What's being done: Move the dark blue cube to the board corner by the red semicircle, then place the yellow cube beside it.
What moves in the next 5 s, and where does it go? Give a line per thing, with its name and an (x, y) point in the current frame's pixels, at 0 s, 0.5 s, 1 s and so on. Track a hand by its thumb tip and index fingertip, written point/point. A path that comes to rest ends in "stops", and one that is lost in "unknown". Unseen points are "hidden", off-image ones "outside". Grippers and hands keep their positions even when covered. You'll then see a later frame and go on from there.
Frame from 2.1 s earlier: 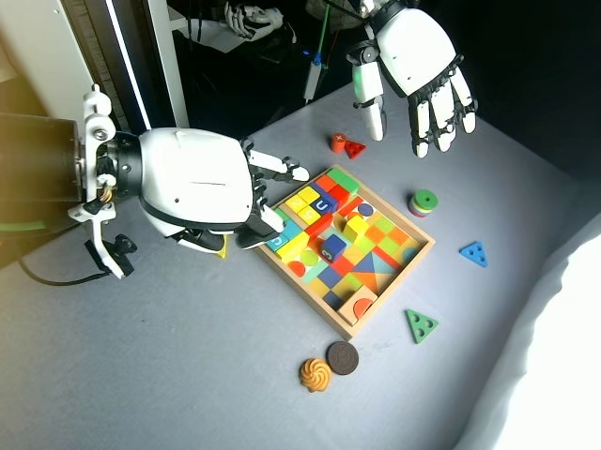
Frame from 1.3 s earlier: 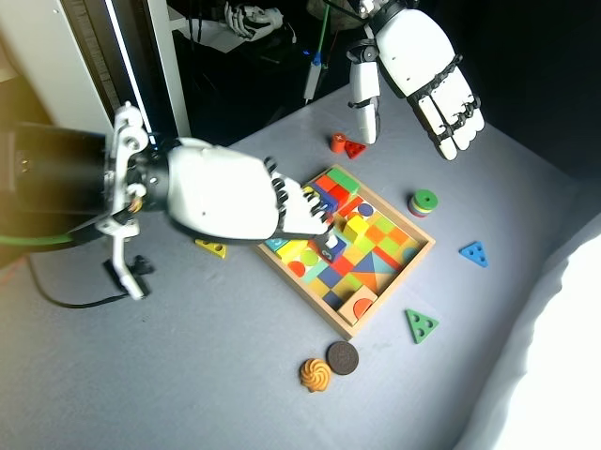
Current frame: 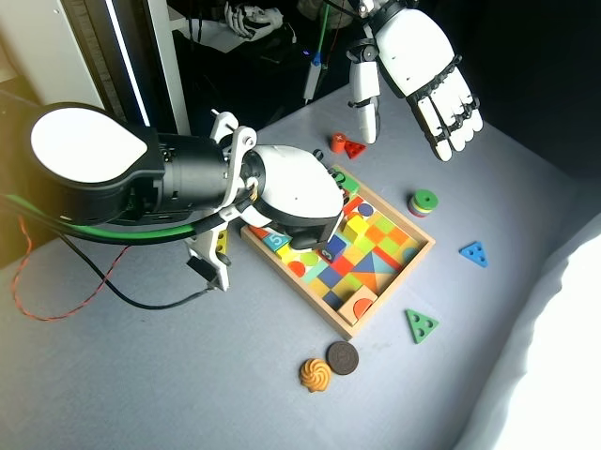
dark blue cube: (332, 247) (332, 247) hidden hidden hidden hidden hidden hidden hidden (336, 296) (336, 297)
left robot hand: (308, 216)/(340, 210) (312, 229)/(345, 221) (320, 245)/(352, 237) (318, 249)/(344, 241) (317, 250)/(341, 242) (317, 254)/(341, 245) (317, 262)/(343, 254) (317, 279)/(343, 271) (318, 290)/(342, 282) (318, 297)/(341, 289) (319, 299)/(343, 291)

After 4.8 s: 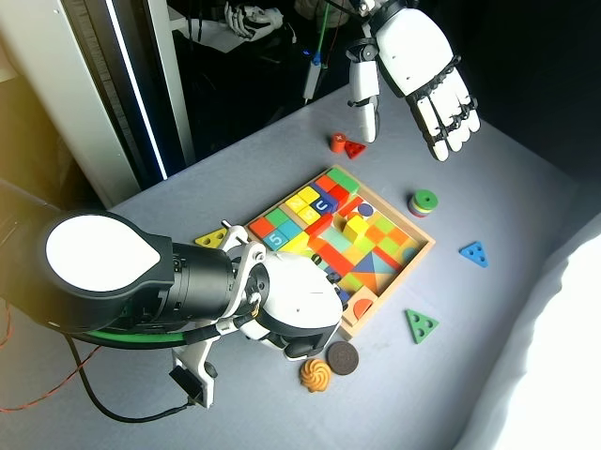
left robot hand: (318, 299)/(341, 290) (319, 299)/(347, 292) (329, 267)/(358, 257) (339, 240)/(369, 229) (344, 229)/(374, 218) (343, 229)/(372, 219) (343, 230)/(370, 220) (342, 231)/(367, 222) (341, 233)/(365, 224) (339, 238)/(364, 230) (338, 250)/(363, 241)

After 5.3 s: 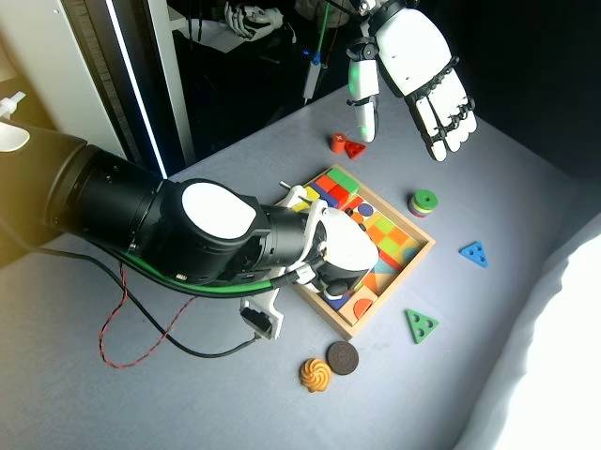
left robot hand: (337, 259)/(362, 250) (336, 269)/(361, 261) (335, 280)/(360, 271) (335, 287)/(360, 279) (338, 286)/(363, 277) (341, 284)/(366, 275) (343, 282)/(368, 273) (342, 283)/(367, 274) (338, 286)/(364, 278) (336, 290)/(363, 280) (337, 293)/(366, 282)

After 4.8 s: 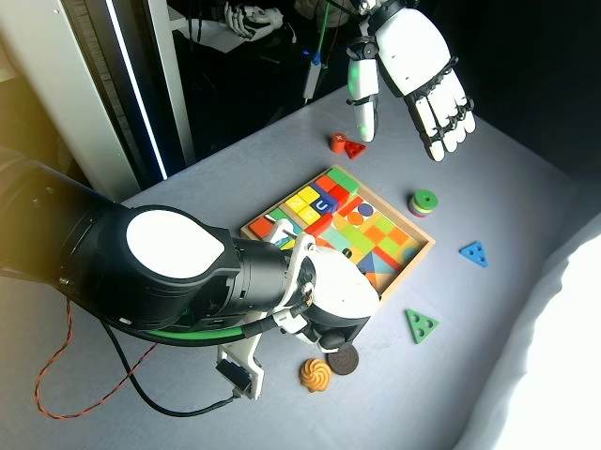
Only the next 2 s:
left robot hand: (335, 293)/(363, 283) (339, 292)/(369, 281) (372, 263)/(407, 249) (323, 269)/(360, 261) (274, 274)/(314, 273)

